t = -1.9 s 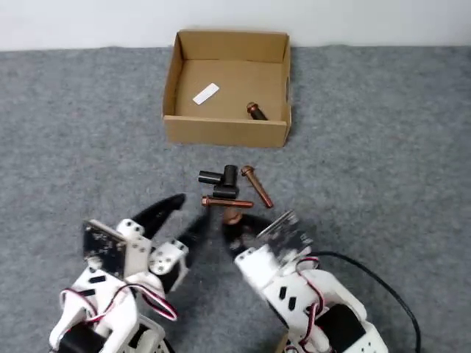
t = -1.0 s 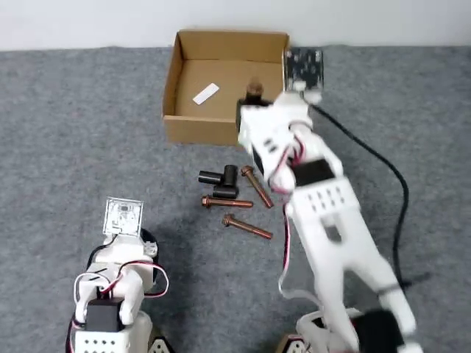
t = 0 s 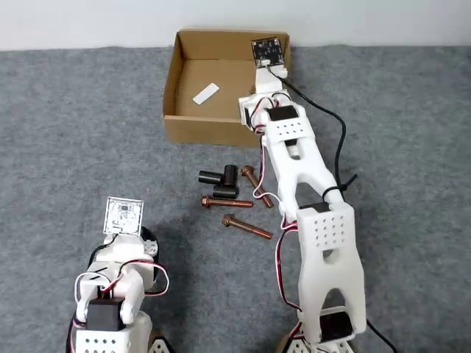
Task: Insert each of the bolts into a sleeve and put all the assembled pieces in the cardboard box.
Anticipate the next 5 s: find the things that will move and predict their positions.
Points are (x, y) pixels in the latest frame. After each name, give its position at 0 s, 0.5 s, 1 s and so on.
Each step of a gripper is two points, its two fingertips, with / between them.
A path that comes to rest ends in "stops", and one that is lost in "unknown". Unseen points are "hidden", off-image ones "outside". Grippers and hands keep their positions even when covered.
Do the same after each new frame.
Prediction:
copper bolt: (253, 101) hidden hidden hidden hidden (255, 112) hidden hidden (254, 112) stops
left gripper: (138, 228)/(146, 230) (136, 228)/(143, 230) (133, 227)/(140, 229) (132, 227)/(140, 229) (132, 227)/(140, 229) (132, 228)/(139, 229) (130, 228)/(138, 229) (127, 221)/(135, 221) (161, 200)/(170, 199) (187, 188)/(200, 187) (209, 182)/(226, 182)
right gripper: (244, 108)/(261, 105) (233, 116)/(253, 114) (222, 125)/(244, 122) (220, 144)/(241, 142) (219, 166)/(239, 164) (218, 170)/(238, 169) (218, 148)/(236, 148) (247, 140)/(264, 140) (313, 195)/(330, 199) (342, 222)/(360, 229) (346, 230)/(365, 239)

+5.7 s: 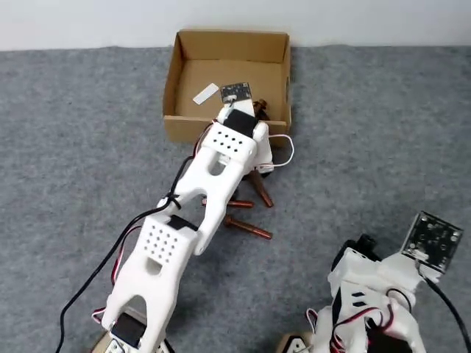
black sleeve: (364, 246) (364, 246) (360, 246) (350, 244) (328, 239) (287, 231) (234, 230) (232, 226) (232, 226) (231, 227) (230, 232)
copper bolt: (257, 186) (256, 180) (249, 181) (232, 193) (211, 198) (185, 192) (204, 190) (213, 195) (214, 195) (215, 198) (217, 215)
left gripper: (239, 174)/(262, 176) (244, 169)/(260, 171) (242, 167)/(253, 169) (228, 170)/(241, 171) (208, 177)/(222, 177) (177, 189)/(192, 190) (189, 176)/(209, 178) (200, 184)/(218, 186) (200, 183)/(218, 185) (201, 186)/(219, 187) (204, 206)/(222, 209)
right gripper: (352, 241)/(372, 253) (352, 241)/(372, 253) (348, 241)/(369, 252) (337, 241)/(359, 249) (315, 238)/(337, 243) (275, 233)/(297, 232) (225, 235)/(244, 224) (220, 228)/(238, 216) (220, 228)/(238, 217) (220, 229)/(238, 217) (219, 232)/(235, 219)

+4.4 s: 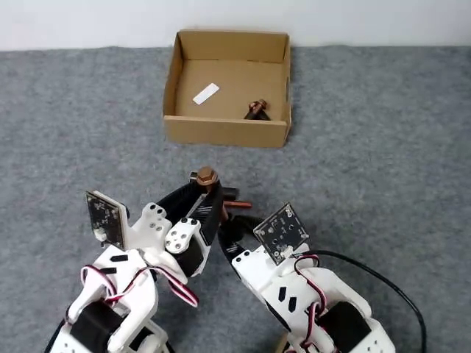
black sleeve: (232, 227) (230, 231) (227, 234) (241, 224) (258, 191) (251, 142) (244, 93) hidden hidden hidden hidden
copper bolt: (215, 194) (217, 211) (219, 223) (241, 217) (258, 185) (251, 138) (244, 92) hidden hidden hidden hidden
left gripper: (201, 182)/(219, 183) (203, 202)/(221, 205) (203, 217)/(229, 221) (183, 208)/(208, 215) (142, 193)/(150, 196) (133, 205)/(141, 207) (125, 216)/(132, 218) stops
right gripper: (220, 229)/(238, 217) (219, 231)/(236, 219) (218, 234)/(234, 221) (232, 223)/(252, 212) (248, 190)/(270, 183) (241, 144)/(261, 138) (234, 97)/(253, 92) (232, 100)/(251, 94) (231, 115)/(252, 107) (229, 144)/(247, 134) (226, 183)/(239, 169)

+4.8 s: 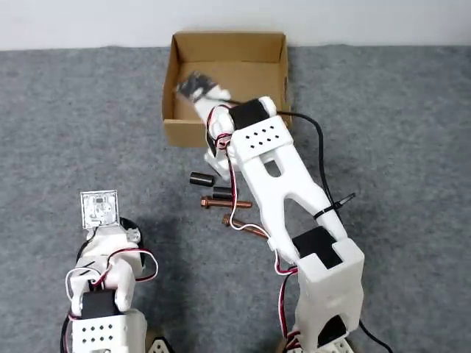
black sleeve: (225, 193) (225, 193) hidden (221, 193) hidden hidden hidden (396, 237) stops
copper bolt: (227, 203) (227, 203) (227, 205) (226, 213) stops
left gripper: (123, 218)/(130, 221) (123, 218)/(130, 221) (123, 218)/(130, 221) (124, 218)/(131, 220) (128, 214)/(135, 216) (132, 210)/(139, 213) (157, 214)/(167, 216) (182, 217)/(196, 220) (206, 219)/(223, 221) (224, 220)/(243, 221) (225, 222)/(244, 223)
right gripper: (227, 174)/(241, 162) (226, 196)/(235, 180) (222, 203)/(229, 185) (224, 198)/(232, 184) (250, 183)/(261, 171) (276, 168)/(290, 158) (322, 196)/(338, 194) (367, 225)/(386, 229) (386, 237)/(405, 244) stops

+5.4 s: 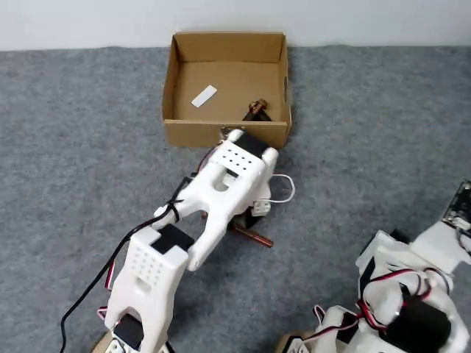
black sleeve: (397, 238) (397, 238) (397, 238) (397, 238) (397, 238) (397, 238) (397, 238) (397, 238) (397, 238) (400, 235) (374, 239)
copper bolt: (249, 233) (249, 232) (250, 231) (251, 230) (247, 238) (240, 242) (241, 244) (239, 246) (237, 248) (241, 223) (216, 216)
left gripper: (229, 225)/(247, 227) (232, 232)/(262, 234) (229, 231)/(264, 230) (222, 224)/(258, 220) (229, 229)/(245, 229) (229, 230)/(241, 231) (231, 231)/(243, 232) (229, 241)/(242, 244) (228, 244)/(242, 246) (234, 215)/(247, 216) (209, 210)/(224, 212)
right gripper: (387, 238)/(406, 246) (387, 238)/(406, 246) (387, 238)/(406, 246) (387, 238)/(406, 246) (387, 238)/(406, 246) (387, 238)/(406, 246) (387, 238)/(406, 246) (387, 238)/(406, 246) (387, 238)/(406, 246) (388, 234)/(409, 242) (361, 238)/(385, 244)

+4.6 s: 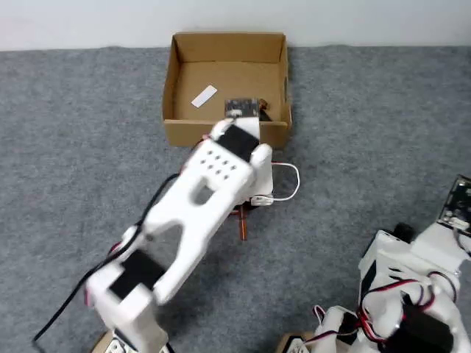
black sleeve: (401, 235) (367, 240) (320, 228) (278, 220) (244, 223) (230, 223) (230, 221) (233, 219) (239, 217) (252, 157) (264, 98)
copper bolt: (242, 217) (210, 216) (188, 204) (188, 198) (197, 201) (204, 204) (213, 210) (225, 213) (236, 211) (251, 152) (264, 93)
left gripper: (235, 208)/(249, 209) (203, 210)/(218, 213) (177, 199)/(195, 199) (172, 192)/(193, 191) (179, 194)/(201, 193) (187, 197)/(209, 197) (198, 206)/(219, 206) (194, 207)/(216, 209) (179, 200)/(205, 205) (156, 203)/(172, 206) (135, 207)/(142, 209)
right gripper: (389, 233)/(410, 241) (354, 239)/(378, 245) (309, 230)/(332, 230) (267, 223)/(287, 217) (233, 227)/(251, 215) (218, 227)/(234, 212) (218, 226)/(232, 209) (222, 224)/(237, 206) (228, 221)/(246, 202) (241, 160)/(261, 147) (253, 99)/(274, 94)

